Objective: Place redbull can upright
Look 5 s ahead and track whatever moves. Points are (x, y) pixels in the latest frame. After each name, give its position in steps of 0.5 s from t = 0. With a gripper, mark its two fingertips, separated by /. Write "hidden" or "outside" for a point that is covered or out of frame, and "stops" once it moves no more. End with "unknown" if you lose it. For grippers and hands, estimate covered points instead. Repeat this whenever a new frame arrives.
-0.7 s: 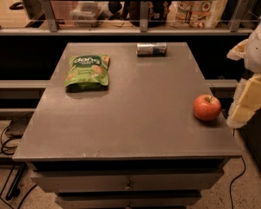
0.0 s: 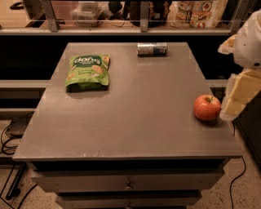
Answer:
white gripper with yellow fingers: (226, 118)/(220, 50) (210, 101)/(202, 39) (204, 95)/(194, 35) (189, 82)/(182, 28) (177, 73)/(173, 24) (170, 67)/(167, 23) (168, 64)/(166, 23) (165, 67)/(162, 29) (161, 68)/(157, 34) (158, 68)/(153, 37) (157, 69)/(151, 39)

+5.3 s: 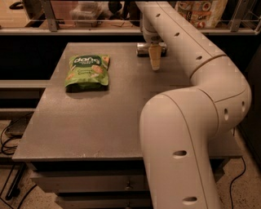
silver and blue Red Bull can: (152, 49) (152, 49) (152, 49) (152, 49) (152, 49) (152, 49) (152, 50) (154, 51) (160, 54) (164, 52) (166, 51)
white gripper with yellow fingers: (156, 69)/(150, 40) (157, 70)/(151, 40) (158, 69)/(153, 39) (158, 68)/(153, 39) (157, 69)/(152, 40) (156, 70)/(150, 41) (155, 72)/(149, 43) (155, 72)/(148, 46) (154, 68)/(148, 48) (149, 58)/(149, 52) (150, 50)/(151, 46)

